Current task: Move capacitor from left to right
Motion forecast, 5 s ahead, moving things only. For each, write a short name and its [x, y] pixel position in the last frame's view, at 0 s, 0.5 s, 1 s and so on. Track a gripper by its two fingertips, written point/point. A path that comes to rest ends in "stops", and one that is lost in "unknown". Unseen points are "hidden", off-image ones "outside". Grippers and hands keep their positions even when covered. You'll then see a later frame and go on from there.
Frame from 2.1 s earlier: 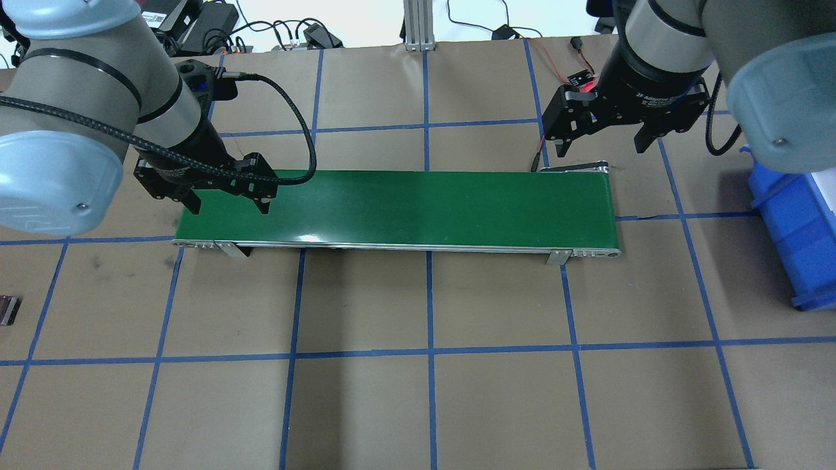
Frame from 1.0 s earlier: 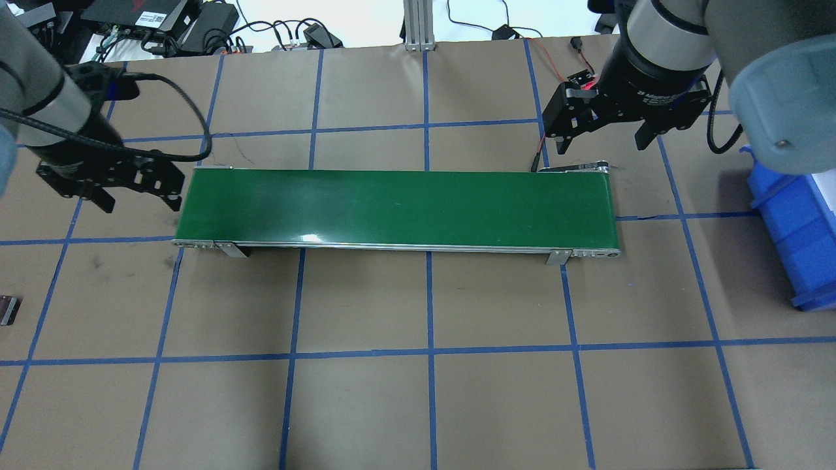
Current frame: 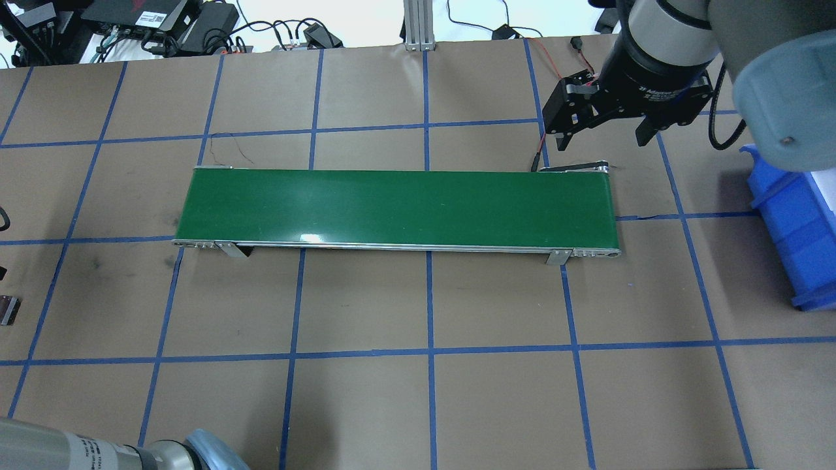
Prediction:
dark cylindrical capacitor: [8, 309] [8, 309] [8, 309] [6, 307] [0, 295] [42, 228] [146, 190] [193, 185] [201, 189] [203, 198] [207, 205]
robot's left gripper: outside/[0, 273] outside/[3, 304] outside/[12, 318] outside/[10, 321] outside [20, 244]/[37, 245] [148, 198]/[164, 201] [184, 192]/[199, 196] [190, 198]/[206, 200] [191, 203]/[208, 204] [182, 207]/[217, 207]
robot's right gripper: [565, 147]/[640, 143] [564, 148]/[638, 144] [564, 150]/[639, 146] [564, 151]/[638, 147] [564, 151]/[638, 146] [565, 150]/[639, 146] [565, 150]/[639, 146] [565, 146]/[638, 139] [548, 168]/[611, 163] [531, 194]/[585, 188] [524, 200]/[575, 195]

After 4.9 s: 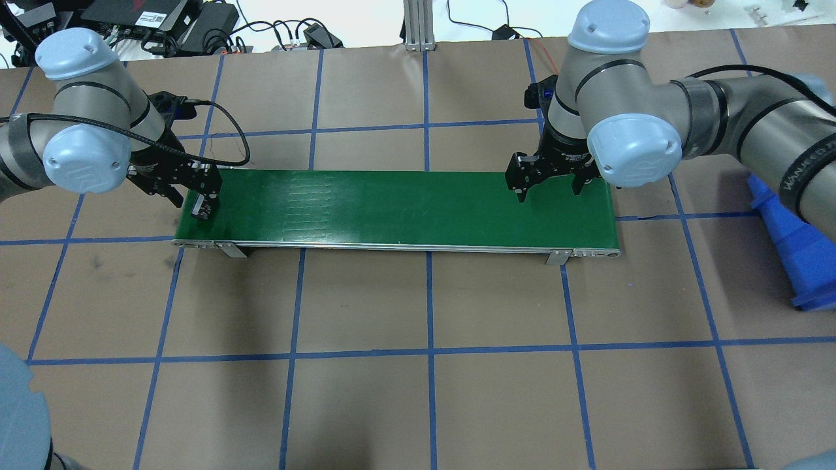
dark cylindrical capacitor: [205, 205] [214, 205] [246, 206] [260, 205] [278, 205] [299, 206] [319, 206] [338, 206] [362, 208] [383, 208] [404, 208]
robot's left gripper: [186, 206]/[214, 206] [167, 206]/[217, 205] [149, 203]/[203, 202] [143, 200]/[198, 199] [142, 198]/[197, 197] [134, 196]/[189, 195] [133, 198]/[188, 196] [133, 201]/[188, 200] [134, 211]/[191, 203] [132, 221]/[191, 210] [131, 229]/[190, 218]

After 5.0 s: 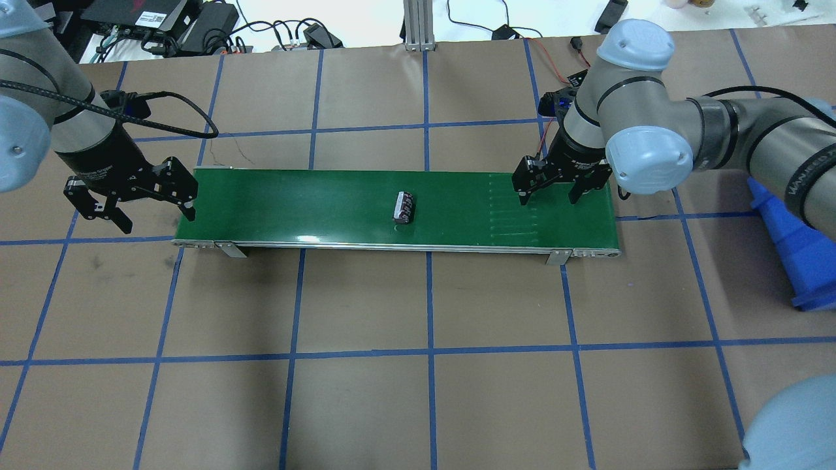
dark cylindrical capacitor: [404, 208] [425, 208] [447, 208] [472, 208] [492, 209] [513, 209] [540, 196] [566, 184] [593, 171] [754, 145] hidden
robot's right gripper: [527, 205]/[573, 204] [527, 206]/[570, 206] [525, 205]/[570, 207] [521, 205]/[566, 209] [498, 207]/[544, 212] [500, 208]/[544, 212] [515, 211]/[556, 213] [540, 212]/[558, 212] [585, 175]/[604, 172] [739, 145]/[760, 138] outside

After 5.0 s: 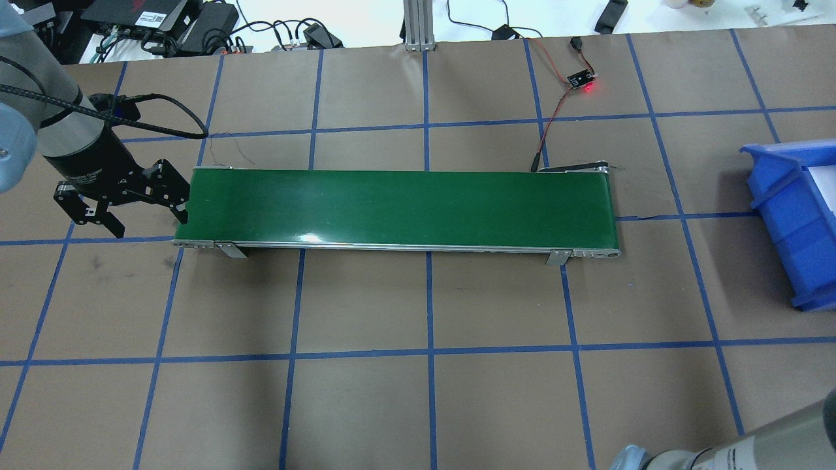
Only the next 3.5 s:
robot's left gripper: [124, 234]/[183, 222] [124, 233]/[183, 221] [124, 233]/[183, 220] [124, 233]/[183, 221] [123, 232]/[182, 220] [123, 230]/[182, 217] [128, 211]/[189, 199] [133, 198]/[200, 188]
robot's right gripper: outside outside outside outside outside outside [667, 111]/[738, 97] [595, 124]/[667, 115]

